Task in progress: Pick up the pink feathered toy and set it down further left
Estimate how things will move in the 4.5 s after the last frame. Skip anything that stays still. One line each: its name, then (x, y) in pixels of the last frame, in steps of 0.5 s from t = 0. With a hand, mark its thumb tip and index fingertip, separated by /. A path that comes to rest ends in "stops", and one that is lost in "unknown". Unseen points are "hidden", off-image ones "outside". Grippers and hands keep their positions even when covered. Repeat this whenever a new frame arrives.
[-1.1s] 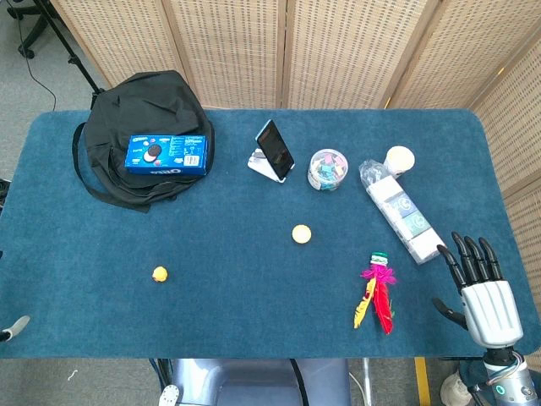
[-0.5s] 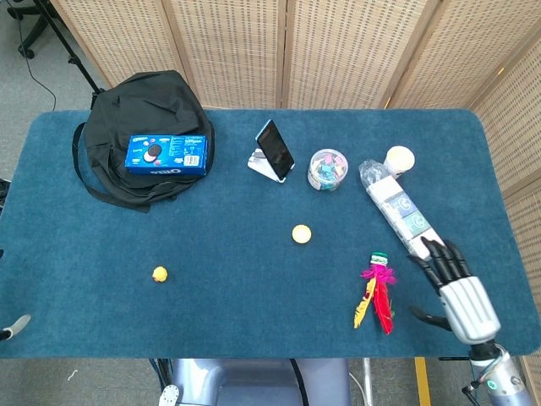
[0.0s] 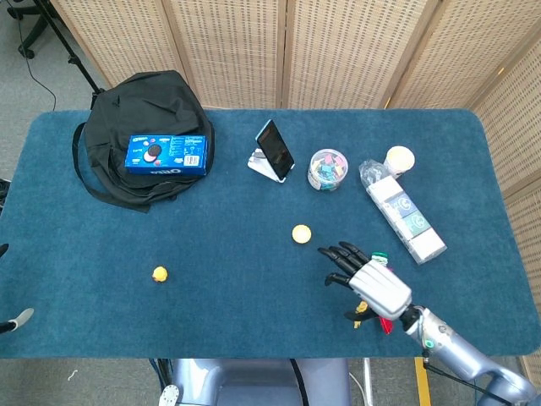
pink feathered shuttlecock toy: (377, 290) (377, 290) (377, 290) (377, 290) (376, 290) (375, 290) (364, 298) (337, 304) (320, 286) (332, 276)
left robot hand: (32, 310)/(7, 245) (33, 310)/(8, 245) (37, 311)/(15, 246) (39, 312)/(17, 246) (39, 312)/(18, 247) (39, 313)/(19, 247) (39, 313)/(19, 248) (38, 314)/(17, 248) (39, 314)/(19, 248) (41, 315)/(22, 249)
right robot hand: (346, 315)/(326, 283) (349, 320)/(328, 294) (366, 323)/(343, 300) (364, 324)/(345, 304) (358, 317)/(347, 305) (354, 314)/(349, 307) (343, 312)/(338, 307) (328, 308)/(324, 302) (335, 290)/(331, 281) (356, 282)/(350, 273)

